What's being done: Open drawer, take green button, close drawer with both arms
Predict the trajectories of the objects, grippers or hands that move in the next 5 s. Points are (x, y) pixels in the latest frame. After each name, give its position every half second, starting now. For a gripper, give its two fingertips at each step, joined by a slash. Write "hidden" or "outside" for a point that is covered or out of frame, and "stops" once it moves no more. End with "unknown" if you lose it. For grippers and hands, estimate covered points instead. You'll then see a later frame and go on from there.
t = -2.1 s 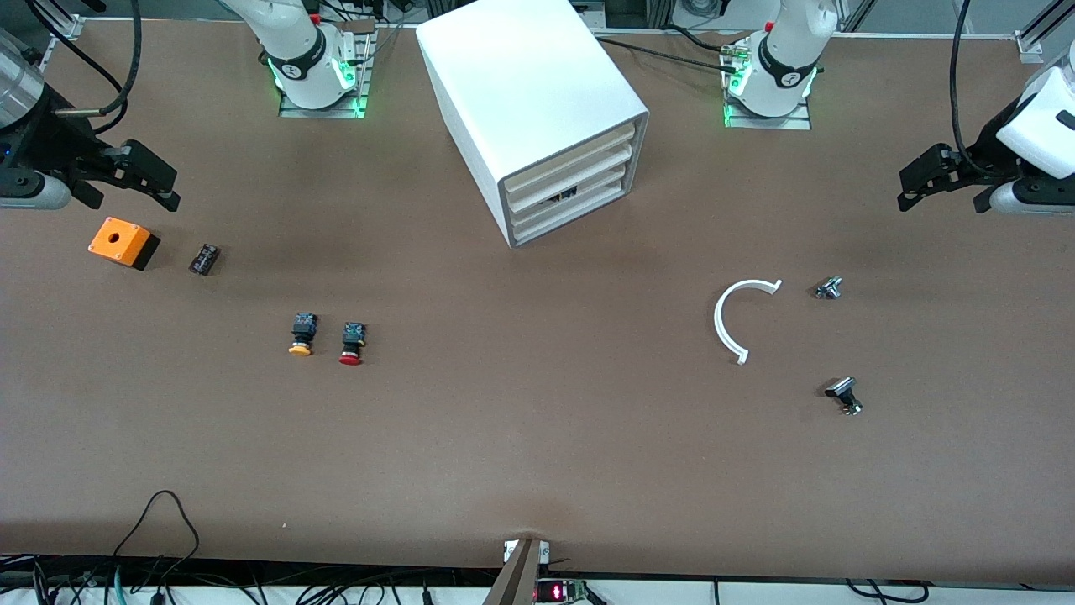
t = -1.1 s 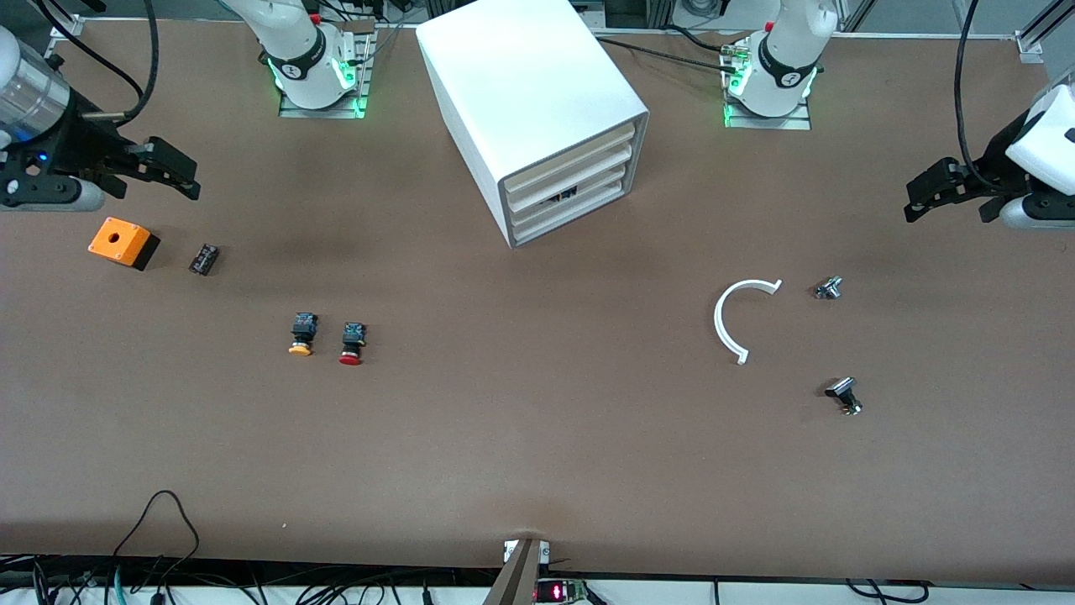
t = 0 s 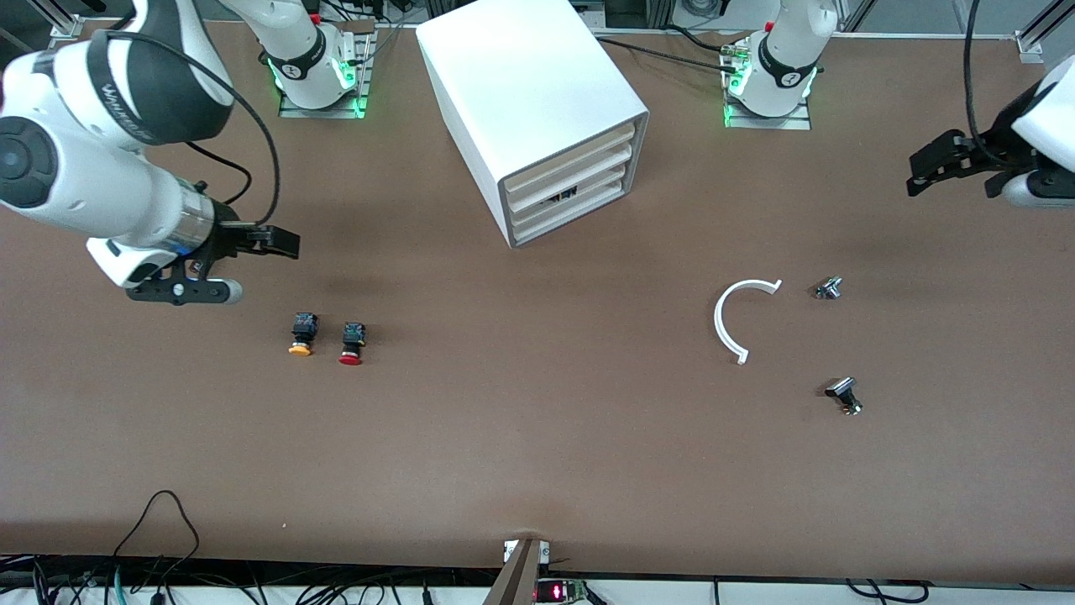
white drawer: (561, 193) (561, 193) (561, 193) (561, 193) (561, 193) (561, 193) (561, 193) (561, 193) (561, 193) (569, 202) (583, 218)
green push button: (563, 195) (563, 195) (563, 195) (563, 195) (563, 195) (563, 195) (563, 195) (563, 195) (563, 195) (570, 216) (589, 250)
robot's left gripper: (910, 190)/(982, 192) (871, 208)/(935, 213) (743, 231)/(780, 249) (656, 246)/(676, 269) (584, 215)/(597, 240) (583, 198)/(587, 220) (585, 182)/(586, 201) (583, 179)/(583, 194) (583, 181)/(583, 185) (597, 208)/(597, 211) (617, 244)/(617, 248)
robot's right gripper: (238, 251)/(294, 253) (289, 264)/(344, 265) (325, 260)/(379, 267) (370, 254)/(422, 264) (411, 243)/(461, 258) (430, 241)/(477, 258) (446, 242)/(493, 262) (460, 247)/(505, 269) (484, 257)/(526, 284) (506, 266)/(543, 300) (529, 268)/(564, 305)

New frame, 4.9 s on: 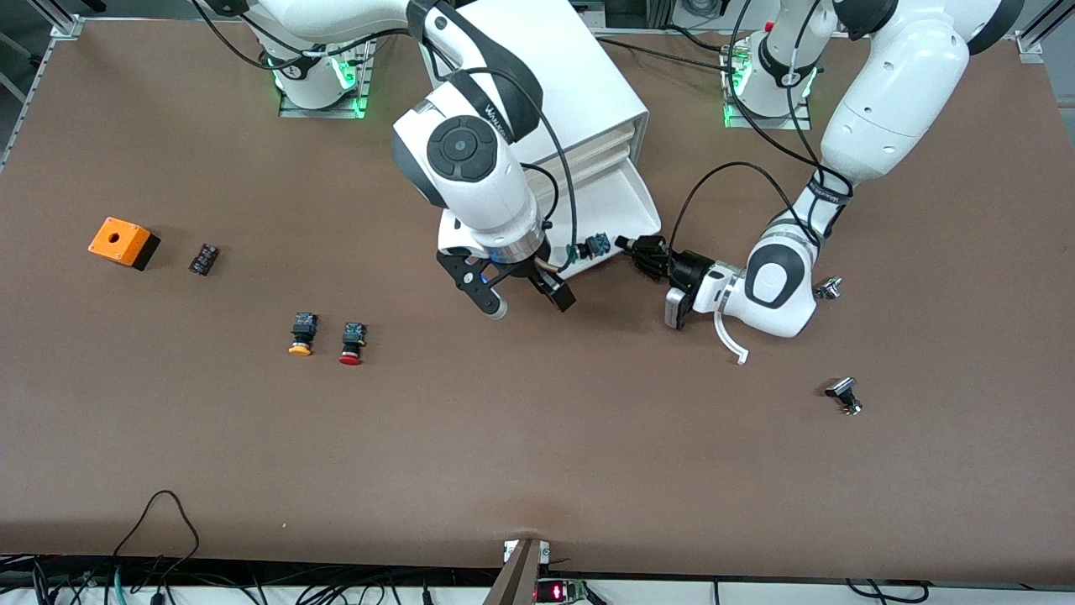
green push button: (588, 249) (593, 255) (593, 257) (593, 258) (593, 260) (593, 261) (570, 270) (497, 299) hidden hidden hidden
robot's left gripper: (615, 240)/(615, 244) (621, 251)/(623, 260) (642, 252)/(655, 271) (693, 245)/(723, 261) (718, 252)/(763, 263) (719, 258)/(770, 256) (714, 266)/(765, 253) (708, 264)/(760, 248) (733, 259)/(785, 241) (724, 271)/(773, 252) (628, 286)/(672, 270)
robot's right gripper: (524, 268)/(560, 304) (566, 260)/(598, 297) (581, 253)/(608, 290) (587, 244)/(612, 280) (590, 243)/(611, 274) (597, 250)/(607, 265) (577, 255)/(590, 271) (489, 281)/(511, 286) (401, 312)/(423, 308) (381, 330)/(401, 327) (392, 339)/(412, 337)

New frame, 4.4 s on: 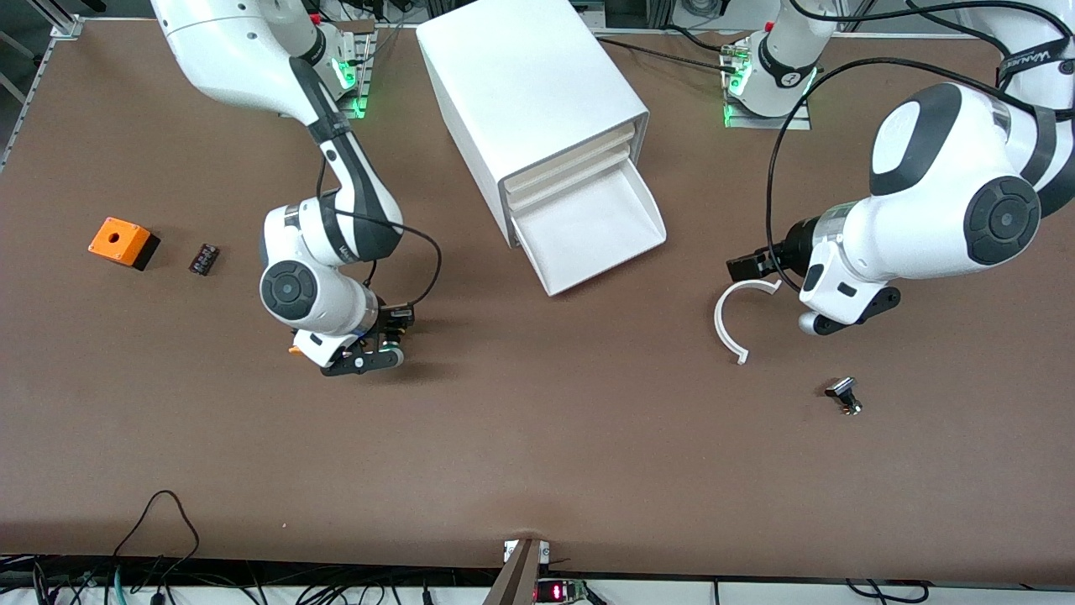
white drawer: (586, 222) (586, 222) (586, 222) (585, 221) (576, 209) (564, 196) stops
robot's left gripper: (729, 267)/(779, 249) (635, 283)/(680, 267) (593, 295)/(634, 279) (588, 289)/(629, 274) (563, 264)/(604, 250) (550, 238)/(590, 226) (545, 228)/(585, 217) (545, 224)/(585, 213) (577, 247)/(623, 236) (679, 266)/(736, 266) (833, 263)/(899, 270)
robot's right gripper: (382, 328)/(401, 325) (392, 339)/(411, 337) (369, 348)/(411, 345) (307, 346)/(356, 344) (207, 316)/(261, 316) (148, 244)/(209, 245) (109, 187)/(175, 193) (101, 174)/(168, 180) stops

